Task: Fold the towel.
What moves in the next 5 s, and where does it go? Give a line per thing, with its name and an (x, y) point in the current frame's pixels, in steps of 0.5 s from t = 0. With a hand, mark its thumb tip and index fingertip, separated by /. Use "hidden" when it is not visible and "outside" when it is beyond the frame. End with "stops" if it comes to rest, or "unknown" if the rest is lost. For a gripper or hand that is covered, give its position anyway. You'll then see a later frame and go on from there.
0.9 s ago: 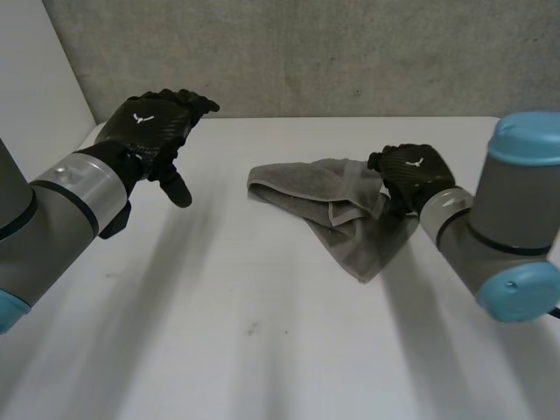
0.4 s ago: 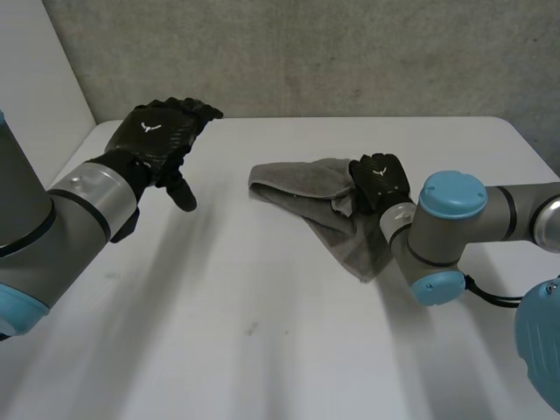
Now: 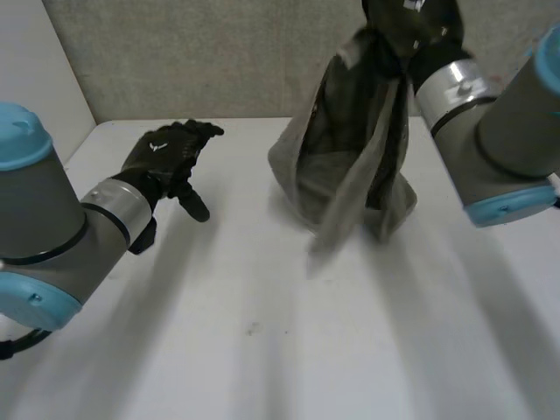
gray towel: (348, 150) (352, 171) (336, 212) (250, 228) (258, 244) (267, 259) (275, 275) (312, 266) (333, 262) (328, 48) (309, 185)
left hand: (204, 217)/(220, 131) (304, 279)/(280, 225) (288, 236)/(280, 209) (185, 188)/(198, 149) (192, 224)/(205, 177) (199, 259)/(213, 205) (207, 295)/(220, 233) (207, 306)/(223, 243) (232, 262)/(243, 234) outside (179, 285)/(189, 254)
right hand: (383, 61)/(370, 26) (372, 66)/(348, 19) (369, 144)/(345, 94) (387, 266)/(365, 230) (380, 255)/(363, 220) (374, 244)/(360, 211) (367, 233)/(358, 201) (437, 224)/(430, 195) (461, 220)/(452, 190) outside (417, 272)/(398, 240)

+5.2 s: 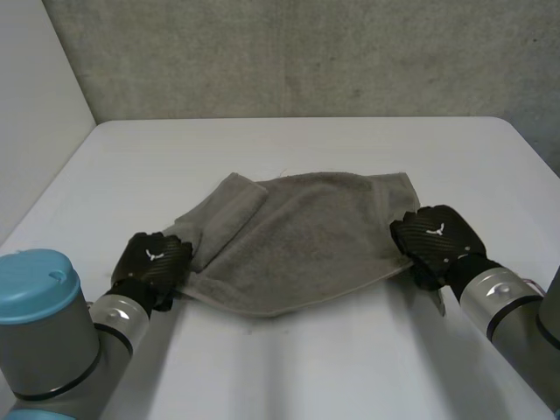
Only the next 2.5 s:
gray towel: (302, 240) (304, 240) (299, 223) (291, 171) (292, 103) (293, 48)
left hand: (179, 285)/(189, 254) (165, 288)/(181, 246) (145, 255)/(159, 220) (108, 180)/(118, 143) (91, 117)/(99, 81) (77, 66)/(84, 31)
right hand: (417, 272)/(398, 240) (437, 262)/(422, 232) (454, 229)/(443, 201) (482, 153)/(473, 125) (482, 92)/(475, 60) (483, 44)/(477, 9)

